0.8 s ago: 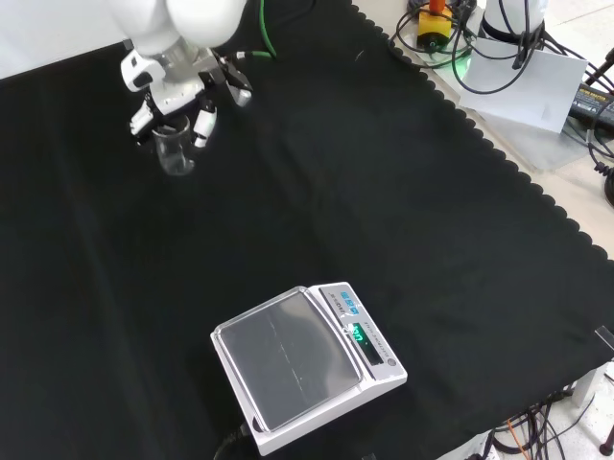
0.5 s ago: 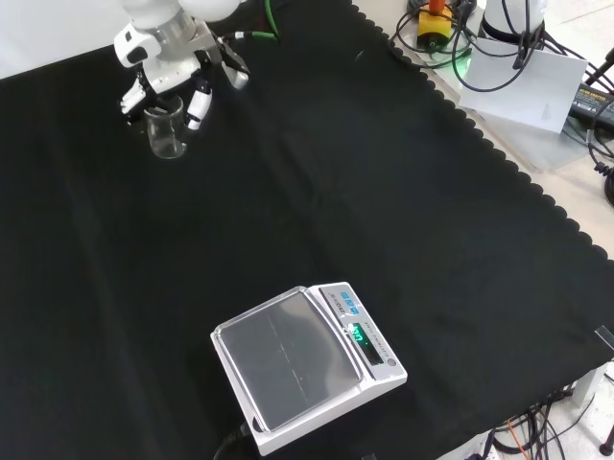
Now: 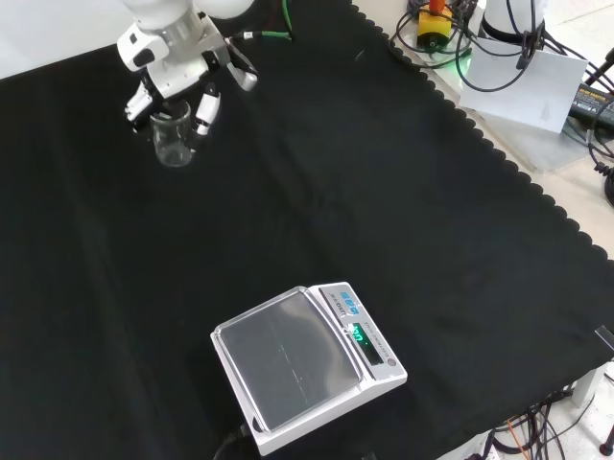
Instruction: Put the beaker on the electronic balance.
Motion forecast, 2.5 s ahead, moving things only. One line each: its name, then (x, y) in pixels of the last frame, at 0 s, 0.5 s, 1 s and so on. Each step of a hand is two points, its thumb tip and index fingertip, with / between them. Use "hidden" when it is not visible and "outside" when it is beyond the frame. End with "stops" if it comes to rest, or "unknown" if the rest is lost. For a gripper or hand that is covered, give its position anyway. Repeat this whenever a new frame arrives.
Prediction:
clear glass beaker: (172, 134) (184, 178) (205, 246) (265, 321) (293, 335) (300, 328)
five-fingered robot hand: (193, 145)/(145, 135) (208, 189)/(155, 181) (236, 255)/(178, 255) (296, 319)/(241, 335) (323, 332)/(270, 350) (328, 325)/(277, 346)

